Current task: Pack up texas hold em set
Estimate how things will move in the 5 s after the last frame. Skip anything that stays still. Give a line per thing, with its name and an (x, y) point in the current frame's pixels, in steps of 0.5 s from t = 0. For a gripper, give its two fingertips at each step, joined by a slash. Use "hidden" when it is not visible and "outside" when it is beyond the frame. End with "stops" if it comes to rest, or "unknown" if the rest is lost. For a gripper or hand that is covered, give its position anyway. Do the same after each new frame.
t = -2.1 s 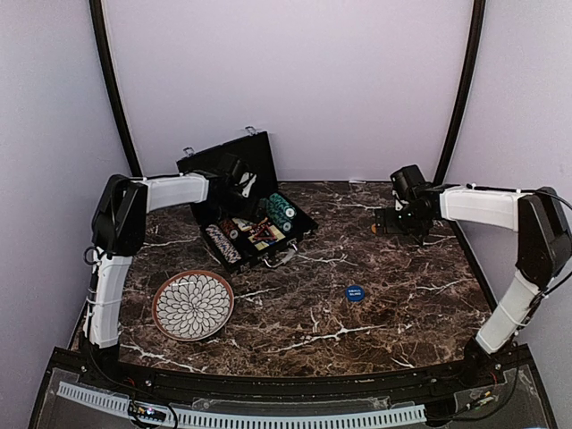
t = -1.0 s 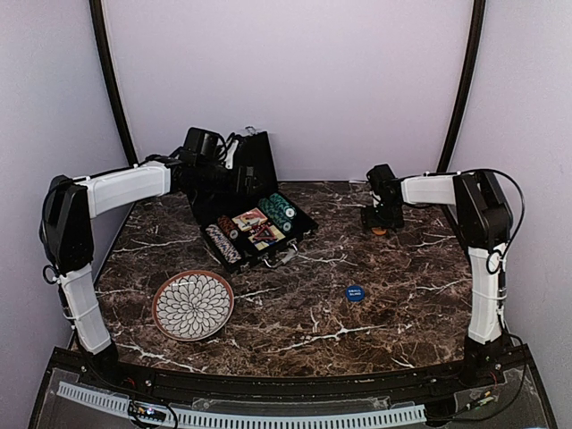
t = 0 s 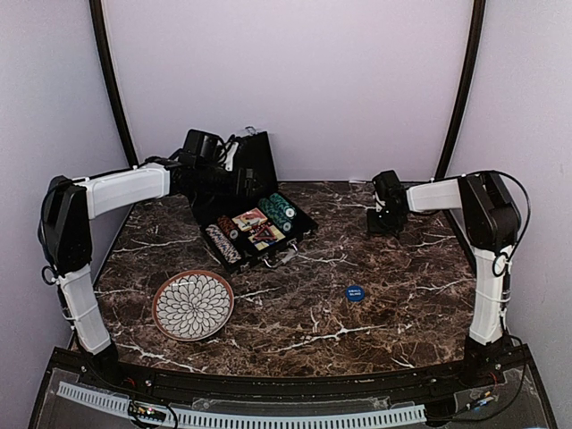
robot's left gripper: (242, 185)/(265, 187) (241, 185)/(264, 187) (240, 187)/(263, 189) (239, 188)/(262, 190) (239, 189)/(262, 191) (239, 190)/(262, 192) (237, 194)/(260, 197) stops
robot's right gripper: (369, 231)/(383, 231) (368, 231)/(382, 231) (355, 241)/(368, 240) (356, 233)/(377, 232) (354, 227)/(372, 227) (343, 242)/(356, 241) (335, 249)/(355, 244) (335, 277)/(362, 265) (341, 297)/(365, 283) (343, 298)/(361, 288) (345, 298)/(359, 289)

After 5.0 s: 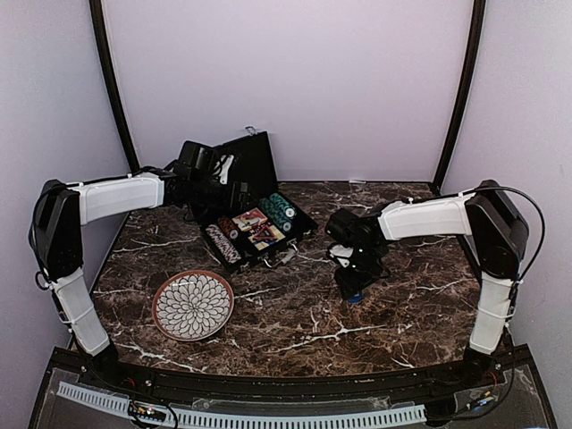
robot's left gripper: (236, 198)/(259, 201) (235, 196)/(259, 199) (242, 204)/(265, 210) (298, 237)/(315, 258) (343, 271)/(353, 297) (345, 281)/(354, 306) (348, 286)/(354, 307) (349, 288)/(354, 305) (349, 288)/(354, 304) (349, 288)/(353, 304) (338, 271)/(344, 285)
robot's right gripper: (345, 298)/(359, 289) (345, 296)/(358, 288) (339, 289)/(362, 278) (373, 259)/(399, 258) (391, 251)/(416, 254) (390, 254)/(415, 258) (390, 256)/(415, 260) stops

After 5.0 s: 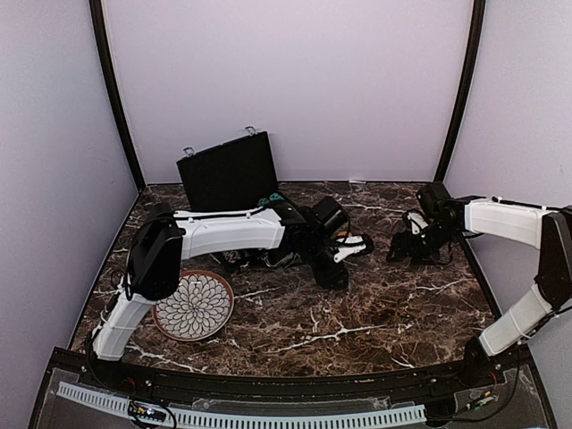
robot's left gripper: (338, 271)/(344, 285) (307, 241)/(318, 258) (323, 235)/(337, 254) (324, 247)/(338, 266) (328, 251)/(339, 266) (329, 253)/(337, 265) (326, 256)/(334, 268) (324, 254)/(333, 267) (324, 250)/(337, 268) (325, 255)/(334, 270) (319, 261)/(327, 273)

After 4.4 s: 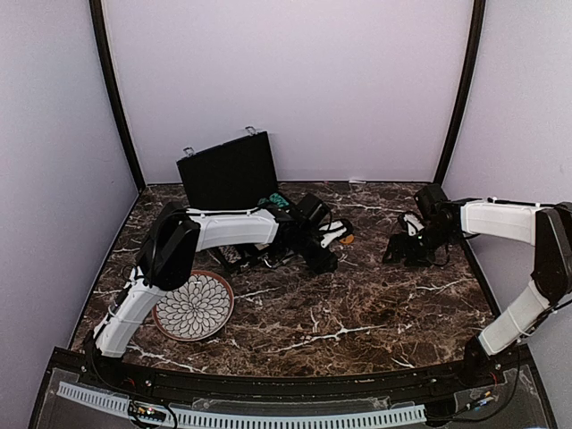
robot's left gripper: (324, 254)/(335, 270) (321, 259)/(329, 271) (301, 277)/(310, 289) (291, 280)/(302, 299) (296, 266)/(308, 287) (294, 271)/(306, 292) (292, 277)/(302, 295) (292, 277)/(302, 295) stops

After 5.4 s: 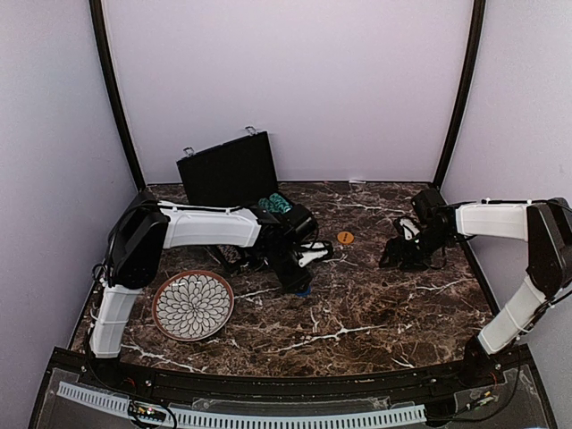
blue small blind button: (301, 289) hidden hidden hidden hidden (301, 287) hidden hidden hidden (288, 315) (288, 315)
robot's left gripper: (297, 278)/(304, 291) (296, 275)/(307, 296) (297, 276)/(308, 296) (299, 277)/(308, 294) (301, 278)/(308, 291) (302, 278)/(309, 291) (297, 276)/(308, 296) (298, 279)/(305, 293) (289, 292)/(295, 306) (268, 303)/(277, 321) (285, 289)/(295, 314)

